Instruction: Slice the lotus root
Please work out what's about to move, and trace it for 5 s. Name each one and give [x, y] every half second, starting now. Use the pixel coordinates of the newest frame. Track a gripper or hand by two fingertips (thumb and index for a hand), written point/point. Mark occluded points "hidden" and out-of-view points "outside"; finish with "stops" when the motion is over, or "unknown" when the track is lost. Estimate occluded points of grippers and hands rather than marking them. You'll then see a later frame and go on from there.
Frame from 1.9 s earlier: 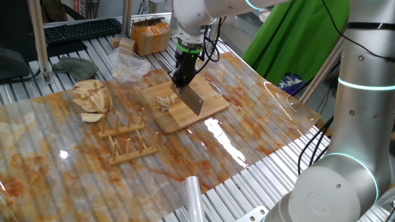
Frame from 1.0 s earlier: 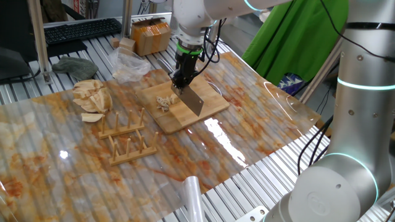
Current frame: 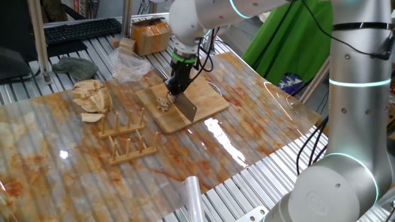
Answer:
steel cleaver: [179, 96] [181, 92] [183, 88] [184, 89] [181, 96] [180, 95] [179, 95] [180, 92] [183, 88] stops
gripper: [174, 100]/[174, 100] [176, 94]/[176, 94] [180, 90]/[180, 90] [180, 92]/[180, 91] [176, 98]/[176, 98] [175, 98]/[175, 98] [174, 98]/[174, 98] [176, 94]/[176, 94] [180, 90]/[180, 90] stops

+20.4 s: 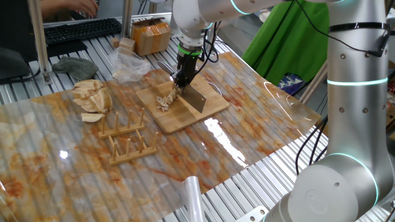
steel cleaver: [186, 89] [187, 82] [183, 83] [176, 93] [168, 102] [160, 109] [155, 113] [150, 117] [146, 119] [146, 125] [145, 130]
human hand: [86, 14]/[95, 14] [88, 18]/[95, 20] [88, 19]/[94, 23] [87, 20]/[94, 23] [86, 20]/[93, 25] [85, 21]/[91, 26] stops
gripper: [181, 92]/[181, 91] [183, 86]/[184, 85] [177, 86]/[177, 86] [171, 96]/[171, 96] [163, 104]/[163, 104] [156, 111]/[156, 111] [149, 114]/[149, 114] [143, 116]/[144, 116] [140, 121]/[140, 121] [139, 129]/[140, 129] [139, 131]/[139, 131]

